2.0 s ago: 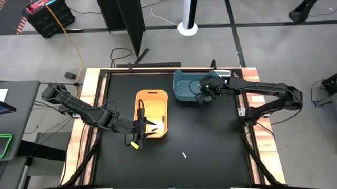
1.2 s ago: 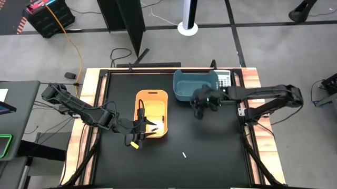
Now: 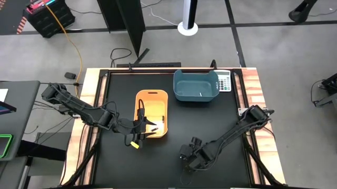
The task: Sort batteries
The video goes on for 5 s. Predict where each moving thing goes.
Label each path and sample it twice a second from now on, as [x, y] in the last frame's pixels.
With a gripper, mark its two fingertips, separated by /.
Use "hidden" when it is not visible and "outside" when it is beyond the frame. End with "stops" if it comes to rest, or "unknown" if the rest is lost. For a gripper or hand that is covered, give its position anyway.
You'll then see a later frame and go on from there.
right gripper: [186, 159]/[183, 154] [186, 158]/[182, 153] [186, 158]/[183, 153] [186, 157]/[183, 153] [185, 157]/[183, 154] [185, 156]/[183, 154] [185, 156]/[183, 154] [180, 152]/[179, 150] [181, 126]/[180, 123] [182, 98]/[182, 96] [183, 90]/[183, 87]

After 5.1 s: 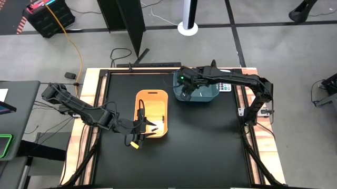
blue bin: [196, 86] [196, 86] [196, 86] [197, 88] [197, 97] [197, 109] [198, 114] stops
left gripper: [157, 125]/[156, 133] [157, 125]/[156, 133] [157, 125]/[156, 133] [157, 125]/[156, 133] [157, 125]/[156, 133] [157, 125]/[156, 133] [157, 125]/[157, 133] [157, 124]/[157, 132] [157, 122]/[158, 129] [162, 114]/[162, 121] [172, 103]/[171, 111]
right gripper: [183, 89]/[184, 87] [182, 94]/[183, 88] [184, 97]/[184, 90] [185, 100]/[185, 94] [186, 110]/[185, 104] [187, 123]/[186, 117] [187, 129]/[186, 123] [194, 131]/[194, 126] [201, 134]/[204, 129] [205, 138]/[209, 134] [208, 146]/[212, 142]

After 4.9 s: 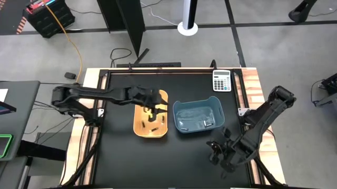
blue bin: [199, 115] [199, 115] [198, 115] [197, 114] [192, 109] [190, 107] [189, 104] [188, 104] [188, 105] [188, 105] [188, 110]
left gripper: [169, 104]/[168, 111] [178, 100]/[177, 107] [177, 100]/[177, 107] [176, 106]/[175, 112] [174, 110]/[173, 116] [173, 113]/[171, 120] [172, 112]/[168, 119] [167, 111]/[164, 118] [161, 109]/[159, 117] [155, 108]/[155, 116] [154, 108]/[154, 115]
right gripper: [206, 143]/[210, 140] [211, 150]/[215, 146] [208, 144]/[212, 140] [206, 132]/[210, 128] [200, 126]/[204, 121] [199, 122]/[203, 118] [199, 124]/[203, 120] [195, 125]/[198, 120] [190, 124]/[191, 120] [184, 124]/[184, 119] [185, 130]/[184, 125]

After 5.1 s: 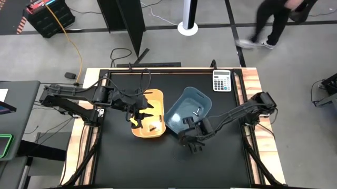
silver battery: hidden hidden [180, 129] [176, 125] [174, 123] [172, 121] [171, 120] [171, 119] [171, 119] hidden hidden
blue bin: [188, 111] [192, 119] [191, 119] [191, 119] [188, 115] [184, 111] [182, 109] stops
left gripper: [154, 108]/[154, 115] [154, 108]/[154, 115] [154, 108]/[153, 116] [145, 111]/[145, 116] [140, 111]/[141, 116] [135, 111]/[136, 115] [131, 110]/[133, 114] [129, 109]/[130, 112] [131, 109]/[133, 113] stops
right gripper: [186, 131]/[184, 127] [192, 141]/[190, 136] [194, 138]/[193, 133] [209, 143]/[212, 138] [204, 133]/[206, 129] [198, 124]/[200, 119] [198, 124]/[200, 119] [198, 125]/[199, 120] [186, 120]/[187, 115] [176, 124]/[176, 120] [177, 130]/[176, 125]

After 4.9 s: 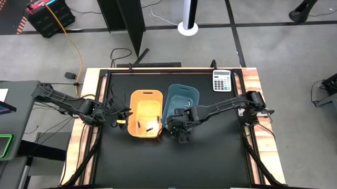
blue bin: [181, 108] [181, 114] [181, 116] stops
left gripper: [131, 109]/[133, 113] [131, 109]/[133, 113] [131, 109]/[133, 113] [131, 109]/[133, 113] [131, 109]/[133, 113] [131, 109]/[133, 113] [130, 110]/[132, 114] [131, 114]/[133, 118] [137, 121]/[137, 126] [142, 129]/[142, 134] [137, 116]/[138, 121]
right gripper: [177, 129]/[176, 124] [179, 135]/[177, 131] [180, 132]/[179, 128] [191, 127]/[192, 123] [197, 118]/[199, 114] [195, 105]/[197, 101] [194, 104]/[196, 100] [197, 109]/[199, 105] [197, 118]/[199, 116] [197, 121]/[199, 119] [197, 122]/[199, 120]

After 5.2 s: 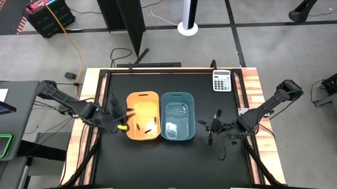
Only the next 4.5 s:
left gripper: [134, 109]/[135, 114] [132, 114]/[133, 117] [130, 118]/[131, 120] [131, 110]/[132, 113] [131, 108]/[131, 112] [130, 112]/[130, 115] [128, 114]/[128, 116] [130, 115]/[131, 116] stops
right gripper: [197, 122]/[199, 120] [197, 122]/[199, 121] [197, 122]/[199, 121] [196, 126]/[197, 124] [196, 123]/[196, 122] [202, 119]/[202, 118] [212, 117]/[212, 116] stops

